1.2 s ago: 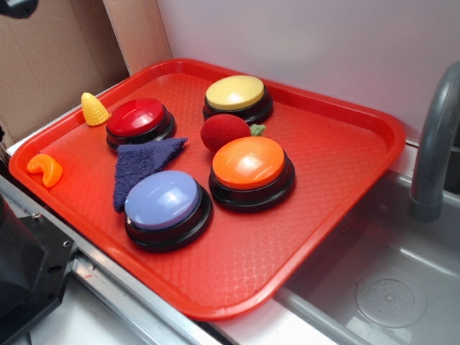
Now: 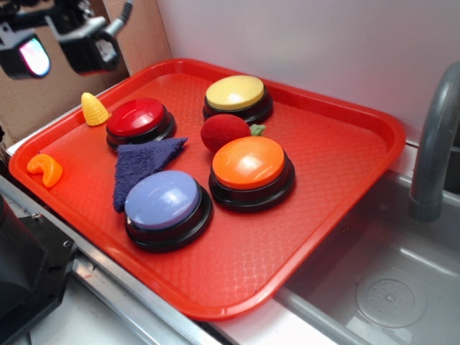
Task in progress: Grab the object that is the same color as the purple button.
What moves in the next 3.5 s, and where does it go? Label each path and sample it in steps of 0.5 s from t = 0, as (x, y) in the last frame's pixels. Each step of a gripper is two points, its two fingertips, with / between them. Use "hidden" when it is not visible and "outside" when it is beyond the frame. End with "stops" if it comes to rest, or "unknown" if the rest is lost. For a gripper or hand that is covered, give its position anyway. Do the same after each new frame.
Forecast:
dark purple cloth: (142, 166) (142, 166) (142, 166) (142, 166) (142, 167) (144, 169) (143, 161) (139, 144)
robot's right gripper: (46, 78)/(101, 71) (84, 123)/(138, 109) (103, 150)/(155, 133) (114, 175)/(164, 158) (120, 182)/(164, 168) (130, 180)/(158, 171) (134, 174)/(159, 169) (133, 137)/(158, 137)

